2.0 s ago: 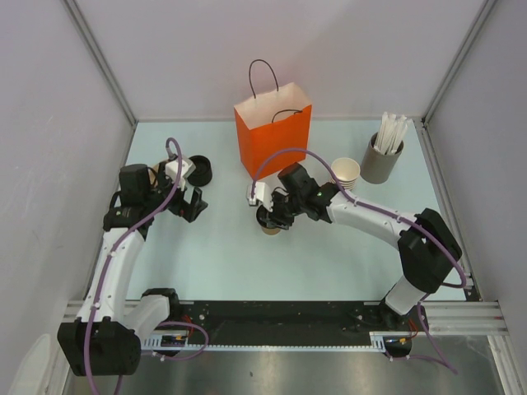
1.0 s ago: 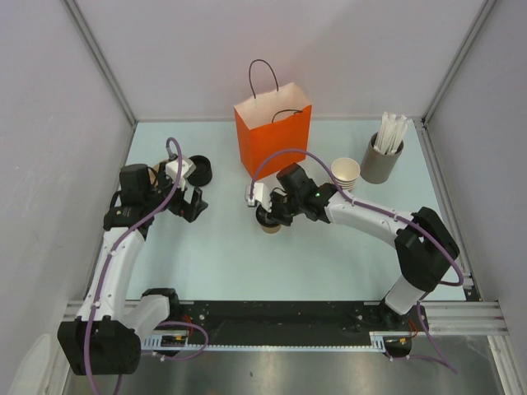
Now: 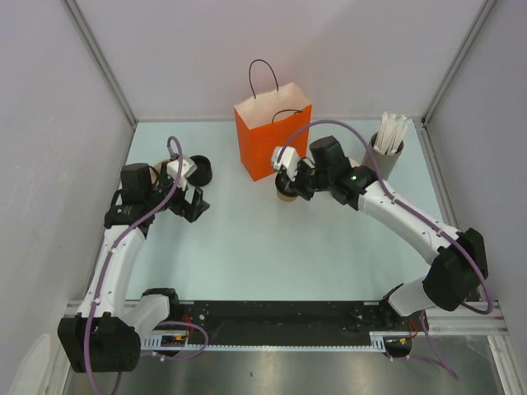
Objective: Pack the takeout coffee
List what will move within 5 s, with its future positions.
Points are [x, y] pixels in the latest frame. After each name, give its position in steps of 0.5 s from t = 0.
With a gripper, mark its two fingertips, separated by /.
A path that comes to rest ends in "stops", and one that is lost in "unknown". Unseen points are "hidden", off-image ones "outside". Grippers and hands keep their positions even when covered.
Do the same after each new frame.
orange paper bag: [273, 133] [273, 133] [273, 133] [273, 133] [274, 133] [275, 133] [278, 144] [284, 165] [288, 184] [289, 200] [289, 204]
brown coffee cup with black lid: [287, 188] [326, 163] [350, 153] [358, 153] [359, 155] [359, 154] [362, 143] [367, 127] [348, 125] [322, 127] [307, 144]
robot's left gripper: [188, 188]/[209, 205] [206, 147]/[225, 171] [246, 111]/[261, 138] [259, 106]/[270, 133] [262, 123]/[269, 140] [269, 131]/[269, 132] [270, 138]/[270, 138] [274, 161]/[274, 161] [277, 185]/[277, 185] [279, 190]/[281, 194] [274, 175]/[284, 199]
robot's right gripper: [286, 188]/[286, 188] [329, 160]/[329, 160] [354, 155]/[354, 155] [361, 156]/[361, 156] [360, 158]/[360, 158] [360, 157]/[360, 157] [363, 149]/[363, 149] [368, 126]/[368, 126] [349, 126]/[349, 126] [324, 126]/[324, 126] [309, 141]/[309, 141]

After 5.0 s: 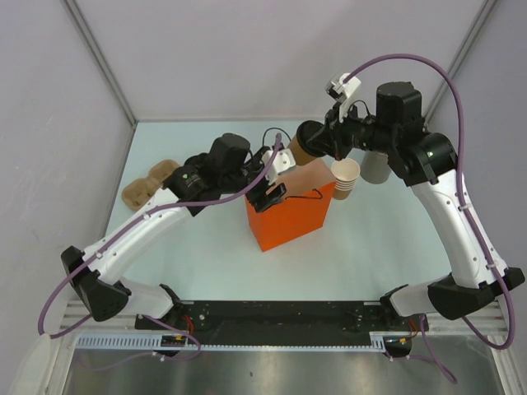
brown coffee cup with black lid: [307, 143] [302, 161] [300, 170] [297, 179] [298, 181] [301, 186] [301, 191] [301, 195] [301, 196] [301, 196] hidden
robot's left gripper: [274, 177]/[283, 200] [266, 147]/[281, 177] [250, 129]/[269, 155] [255, 128]/[273, 151] [257, 129]/[268, 141] [258, 130]/[265, 138] [258, 129]/[265, 135] [259, 129]/[266, 135] [256, 129]/[261, 133] stops
robot's right gripper: [309, 140]/[309, 140] [306, 156]/[306, 156] [297, 165]/[297, 165] [293, 174]/[293, 174] [292, 178]/[292, 178] [298, 181]/[298, 181] [297, 187]/[297, 187] [299, 190]/[299, 190] [301, 190]/[301, 190] [301, 193]/[301, 193] [300, 199]/[300, 199]

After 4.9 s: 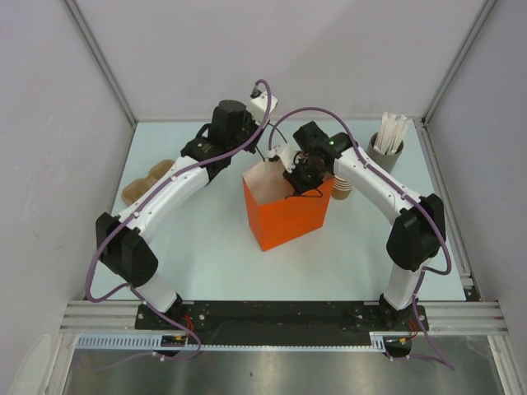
robot's left gripper: [256, 129]/[260, 133] [255, 130]/[258, 133] [250, 130]/[252, 131] [250, 122]/[253, 124] [250, 122]/[254, 124] [251, 123]/[255, 124] [250, 123]/[254, 124] [250, 125]/[253, 126] [248, 124]/[251, 126] [245, 124]/[248, 126] [247, 119]/[252, 122]

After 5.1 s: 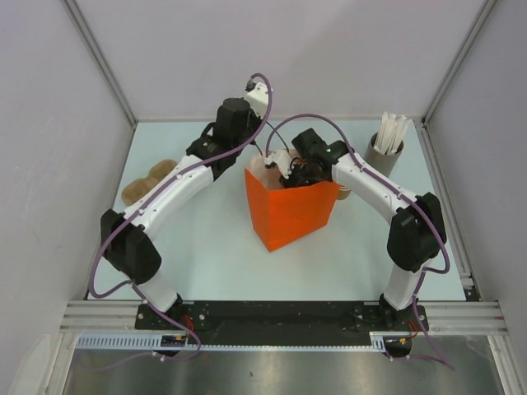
orange paper bag: [291, 198] [295, 199] [297, 199] [294, 210] [283, 207] [282, 203] [281, 197] [280, 192] [279, 187] stops
robot's left gripper: [247, 119]/[252, 122] [250, 122]/[257, 125] [253, 121]/[260, 125] [254, 122]/[261, 126] [256, 121]/[263, 126] [256, 118]/[266, 125] [264, 117]/[270, 121] [272, 109]/[281, 116] [253, 103]/[280, 124] [193, 116]/[224, 132] [183, 138]/[211, 153]
robot's right gripper: [295, 203]/[295, 203] [299, 209]/[302, 203] [296, 213]/[304, 196] [288, 204]/[298, 182] [282, 198]/[293, 174] [288, 174]/[302, 147] [331, 140]/[354, 122] [350, 135]/[376, 122] [363, 131]/[386, 122] [364, 140]/[384, 132] [362, 149]/[379, 142]

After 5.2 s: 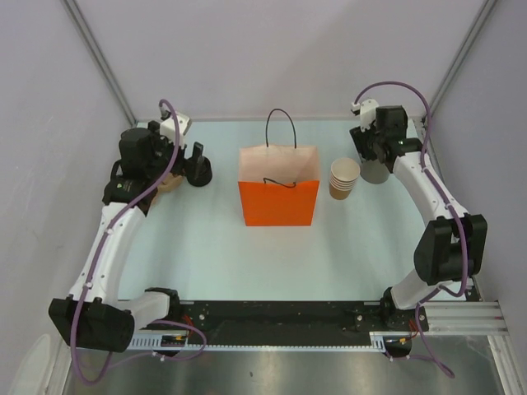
white wrapped straw: hidden hidden hidden hidden hidden hidden hidden [319, 134] [300, 149] [282, 167] hidden
robot's left gripper: [175, 144]/[203, 157] [176, 151]/[203, 163] [178, 153]/[204, 165] stops
robot's right gripper: [362, 152]/[376, 145] [372, 149]/[381, 146] [376, 149]/[378, 148] [375, 146]/[375, 146] [379, 133]/[379, 133] [369, 117]/[369, 117] [348, 111]/[348, 111] [322, 130]/[322, 130] [310, 147]/[310, 147] [274, 166]/[274, 166] [264, 161]/[264, 161]

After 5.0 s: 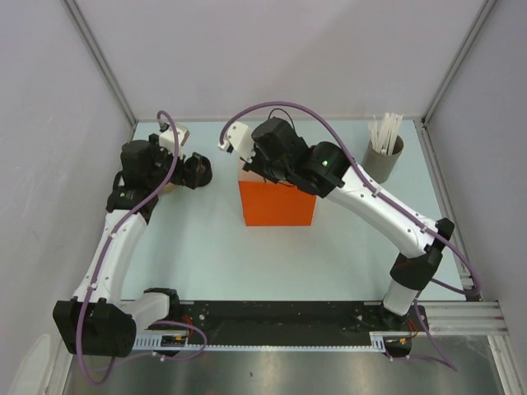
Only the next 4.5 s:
robot's left gripper: [176, 156]/[203, 168] [176, 156]/[203, 168] [176, 156]/[203, 168] [177, 157]/[203, 169] [177, 157]/[203, 169] [177, 157]/[203, 169] [176, 156]/[203, 169] [174, 155]/[201, 168] [155, 134]/[186, 144] [106, 104]/[149, 111]
robot's right gripper: [264, 161]/[264, 161] [258, 161]/[258, 161] [254, 166]/[254, 165] [252, 168]/[252, 167] [245, 177]/[250, 165] [239, 183]/[252, 153] [276, 133]/[302, 103] [354, 118]/[390, 99] [384, 116]/[424, 103] [410, 98]/[458, 92]

